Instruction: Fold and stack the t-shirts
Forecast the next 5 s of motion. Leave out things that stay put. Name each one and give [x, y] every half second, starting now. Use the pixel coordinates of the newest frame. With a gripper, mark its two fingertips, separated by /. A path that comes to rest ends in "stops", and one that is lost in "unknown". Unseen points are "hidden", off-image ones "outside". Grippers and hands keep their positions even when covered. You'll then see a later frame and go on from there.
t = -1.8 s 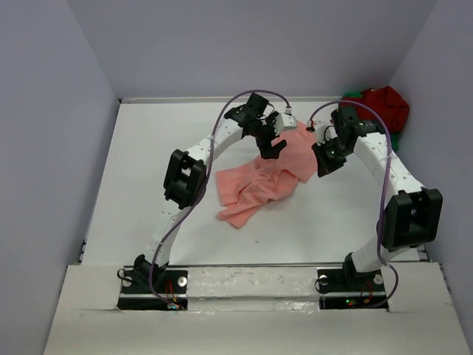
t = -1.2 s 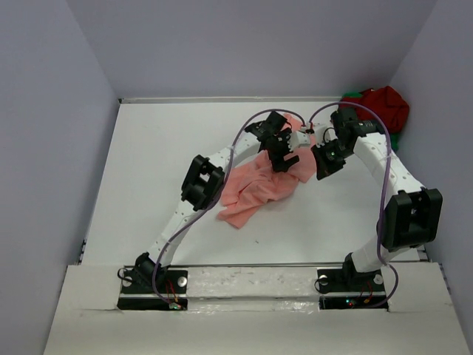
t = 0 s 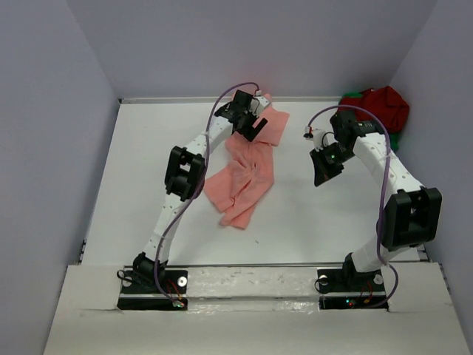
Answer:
pink t-shirt: [248, 163] [248, 161] [248, 161] [248, 161] [248, 161] [248, 162] [247, 168] [247, 186] stops
robot's left gripper: [239, 123]/[255, 136] [232, 83]/[252, 98] [148, 133]/[172, 141] [119, 143]/[145, 147] [116, 149]/[143, 152] [118, 148]/[145, 151] [119, 149]/[145, 152] [120, 148]/[147, 152] [128, 148]/[154, 152] [161, 140]/[183, 149] [201, 113]/[220, 124]
robot's right gripper: [314, 185]/[314, 185] [304, 183]/[304, 183] [256, 175]/[256, 175] [234, 177]/[234, 177] [227, 185]/[227, 185] [221, 198]/[221, 198] [224, 220]/[224, 220] [233, 248]/[233, 248] [214, 198]/[213, 183] [285, 157]/[286, 156] [316, 171]/[316, 171]

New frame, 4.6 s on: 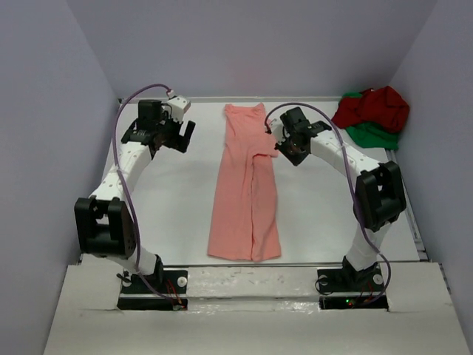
robot's left gripper: [168, 132]/[189, 142] [211, 113]/[228, 125] [227, 110]/[244, 121] [230, 119]/[246, 129] [232, 122]/[241, 128] [233, 124]/[240, 128] [237, 125]/[238, 126] [238, 125]/[238, 125] [238, 124]/[238, 124] [231, 120]/[244, 129] [233, 126]/[242, 131]
robot's right gripper: [292, 163]/[293, 162] [319, 175]/[319, 175] [318, 187]/[318, 187] [316, 190]/[316, 190] [314, 193]/[314, 193] [300, 183]/[300, 183] [273, 184]/[273, 184] [265, 188]/[265, 188] [260, 196]/[260, 196] [262, 198]/[262, 198] [264, 199]/[264, 199]

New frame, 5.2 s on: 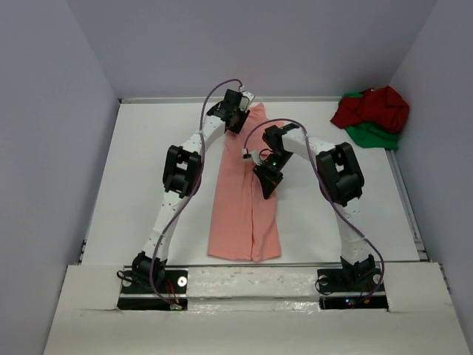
robot's left gripper: [231, 125]/[238, 129] [234, 128]/[234, 128] [234, 128]/[234, 128] [233, 128]/[233, 128] [230, 126]/[230, 126] [225, 120]/[225, 120] [221, 123]/[221, 123] [217, 123]/[217, 123] [214, 122]/[214, 122] [211, 124]/[211, 124] [207, 124]/[208, 125]

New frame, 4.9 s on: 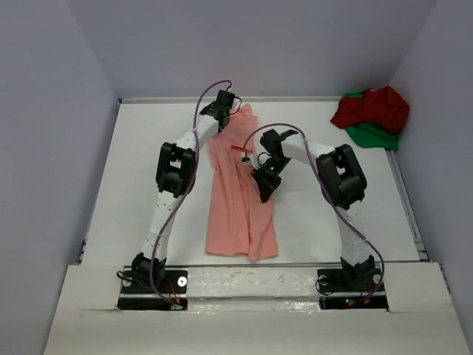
pink t-shirt: [238, 186] [238, 186] [237, 185] [237, 184] [237, 184] [237, 184] [237, 184] [237, 184] [236, 185] [234, 188] [228, 197]
robot's left gripper: [208, 124]/[208, 124] [195, 116]/[212, 127] [191, 106]/[210, 117] [200, 109]/[220, 119] [144, 122]/[167, 126] [128, 131]/[153, 134] stops
robot's right gripper: [263, 202]/[263, 202] [262, 202]/[262, 202] [254, 201]/[259, 194] [242, 217]/[245, 205] [223, 246]/[221, 230] [225, 252]/[223, 235] [210, 254]/[206, 236] [214, 257]/[211, 243] [211, 248]/[211, 248] [204, 245]/[204, 245] [215, 268]/[209, 248]

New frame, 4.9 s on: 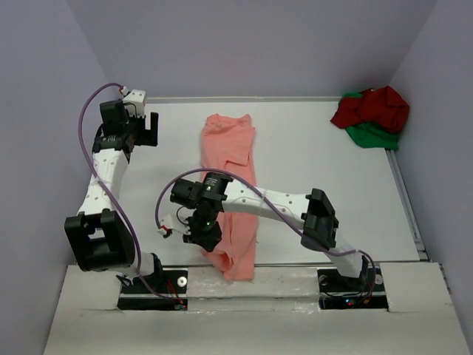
robot's left gripper: [131, 131]/[156, 135] [132, 131]/[156, 134] [145, 129]/[169, 135] [187, 133]/[205, 143] [226, 134]/[226, 134] [226, 141]/[226, 141] [221, 145]/[221, 145] [227, 136]/[227, 136] [243, 126]/[243, 126] [202, 98]/[202, 98] [165, 135]/[165, 135]
robot's right gripper: [209, 253]/[208, 251] [217, 269]/[211, 248] [248, 162]/[248, 162] [320, 148]/[320, 148] [323, 160]/[323, 160] [323, 161]/[323, 161] [321, 165]/[321, 165] [319, 168]/[319, 168] [311, 171]/[311, 171] [267, 144]/[267, 144] [248, 152]/[248, 152]

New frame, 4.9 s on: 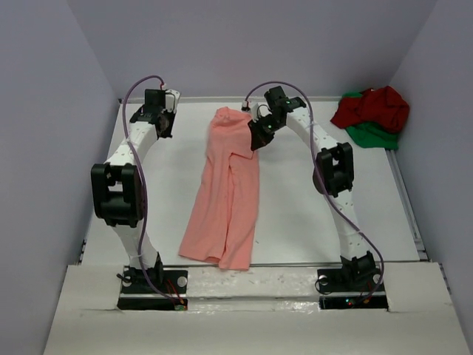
pink t-shirt: [227, 192] [227, 192] [232, 180] [238, 177] [243, 173] stops
robot's left gripper: [165, 132]/[165, 132] [159, 127]/[159, 127] [158, 131]/[158, 131] [159, 134]/[159, 134] [168, 132]/[168, 132] [213, 149]/[213, 149] [226, 158]/[226, 158] [223, 162]/[223, 162] [220, 166]/[224, 169] [226, 169]/[228, 170] [225, 172]/[229, 175]
robot's right gripper: [250, 150]/[250, 150] [245, 162]/[245, 162] [250, 150]/[250, 150] [260, 138]/[260, 138] [261, 143]/[261, 143] [271, 150]/[271, 150] [277, 164]/[277, 164] [279, 165]/[279, 165] [281, 168]/[281, 168] [283, 170]/[283, 170] [285, 171]/[285, 171]

